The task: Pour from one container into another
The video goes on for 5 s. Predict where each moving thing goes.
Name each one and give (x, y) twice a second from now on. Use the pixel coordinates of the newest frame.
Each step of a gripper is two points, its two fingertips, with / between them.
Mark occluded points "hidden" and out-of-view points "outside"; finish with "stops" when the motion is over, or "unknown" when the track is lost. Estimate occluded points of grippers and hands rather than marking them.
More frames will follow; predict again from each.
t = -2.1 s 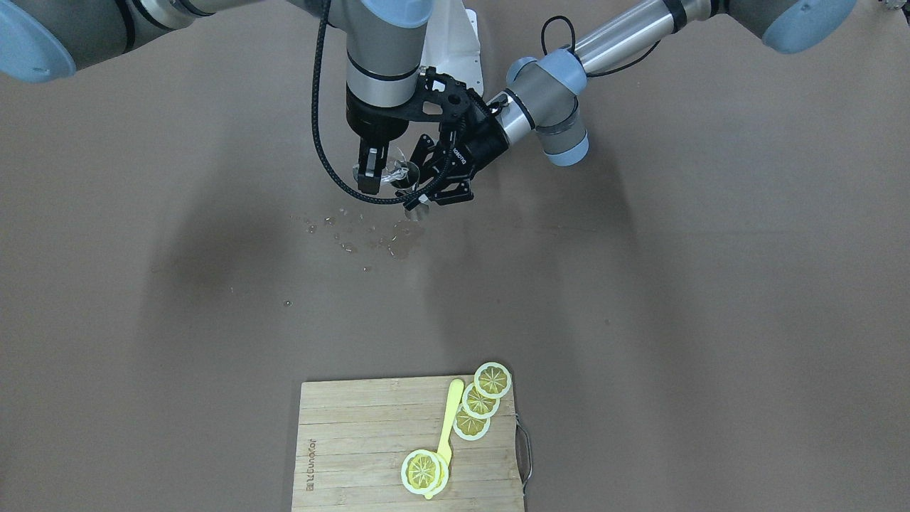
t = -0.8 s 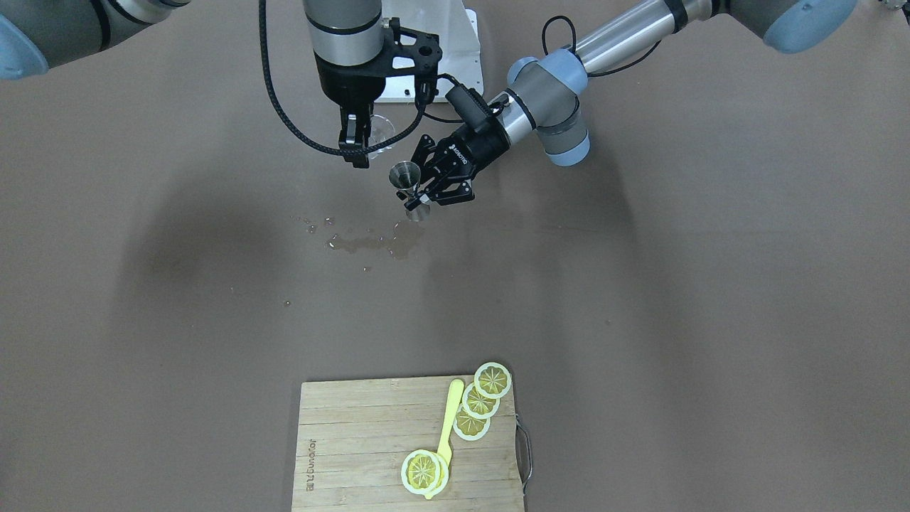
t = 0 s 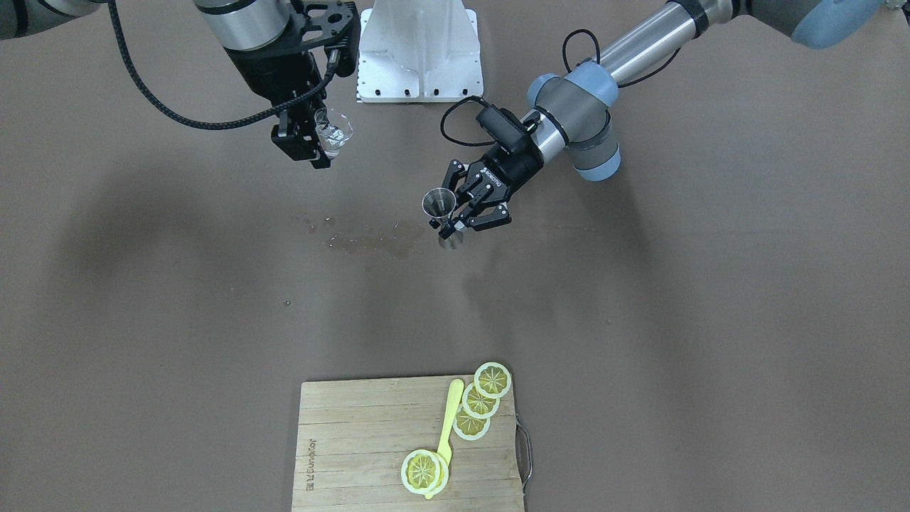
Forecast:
clear glass cup: (333, 134) (316, 145) (275, 187) (232, 232) (215, 255) (211, 268) (207, 280) (209, 282) stops
metal jigger: (445, 218) (512, 265) (574, 283) (636, 298) (682, 310) (720, 320) (759, 330) (751, 317) (739, 301) (710, 288) (673, 276)
robot's left gripper: (440, 239)/(432, 230) (505, 289)/(494, 281) (576, 325)/(563, 318) (642, 331)/(628, 324) (670, 334)/(654, 328) (740, 361)/(722, 357) (769, 358)/(752, 359) (769, 343)/(756, 348) (761, 320)/(751, 327) (705, 301)/(695, 307) (659, 289)/(648, 294)
robot's right gripper: (326, 146)/(322, 172) (319, 159)/(313, 184) (301, 191)/(289, 218) (255, 239)/(240, 266) (219, 276)/(204, 303) (217, 286)/(206, 312) (223, 279)/(213, 305) (225, 276)/(216, 301) (227, 276)/(219, 301) (228, 283)/(221, 308) (224, 275)/(209, 319)

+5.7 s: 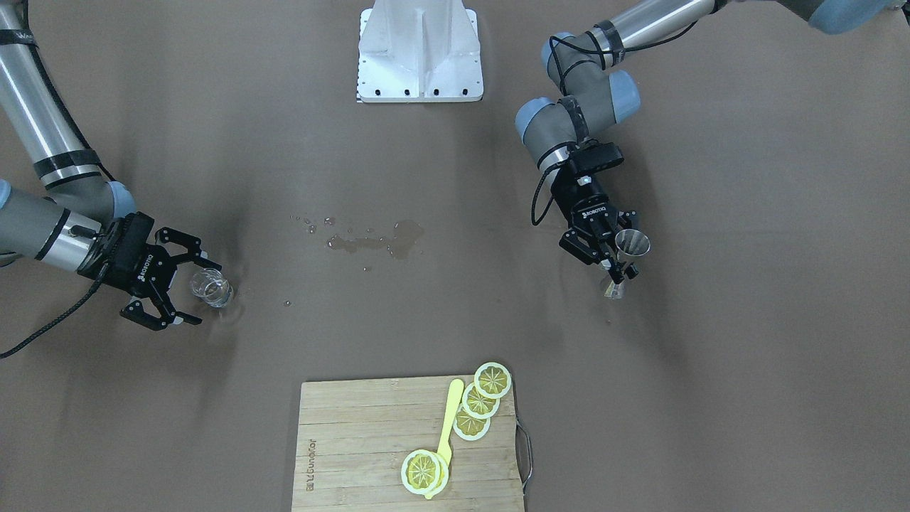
metal jigger: (624, 260) (618, 259) (610, 254) (600, 250) (589, 247) (584, 248) (583, 250) stops
robot's left gripper: (634, 279)/(623, 283) (628, 276)/(616, 280) (624, 274)/(613, 277) (605, 266)/(594, 269) (597, 264)/(586, 267) (593, 267)/(582, 270) stops
robot's right gripper: (220, 275)/(202, 323) (221, 270)/(202, 320) (204, 277)/(182, 331) (174, 292)/(148, 349) (112, 333)/(72, 385) outside outside outside outside outside outside

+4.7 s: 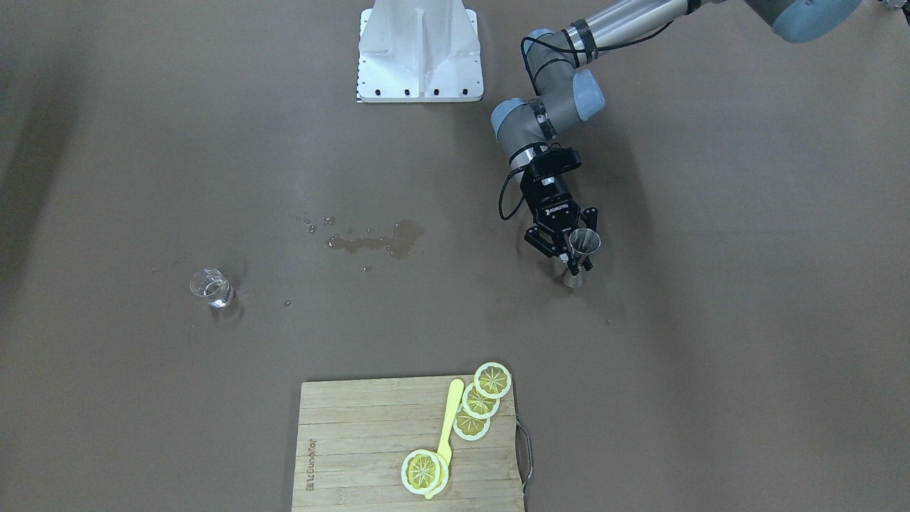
robot's left gripper: (589, 271)/(578, 275) (587, 270)/(576, 274) (590, 268)/(573, 275) (592, 267)/(569, 275) (602, 253)/(557, 268) (607, 232)/(559, 244) (628, 198)/(577, 209) (640, 188)/(583, 199) (696, 241)/(626, 246) (794, 327)/(722, 307) (851, 321)/(788, 298)

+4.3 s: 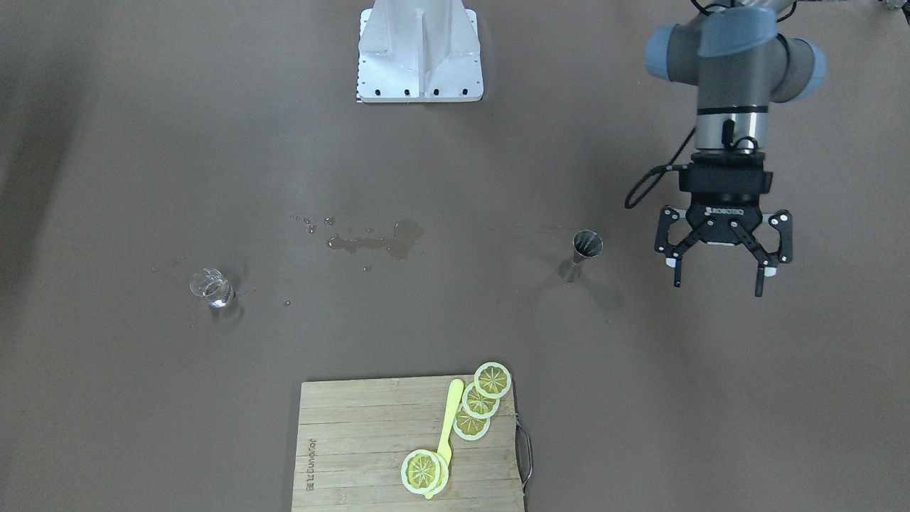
robot's left gripper: (754, 297)/(680, 289) (828, 333)/(762, 308) (890, 291)/(833, 277) outside/(903, 224) outside outside outside outside stops

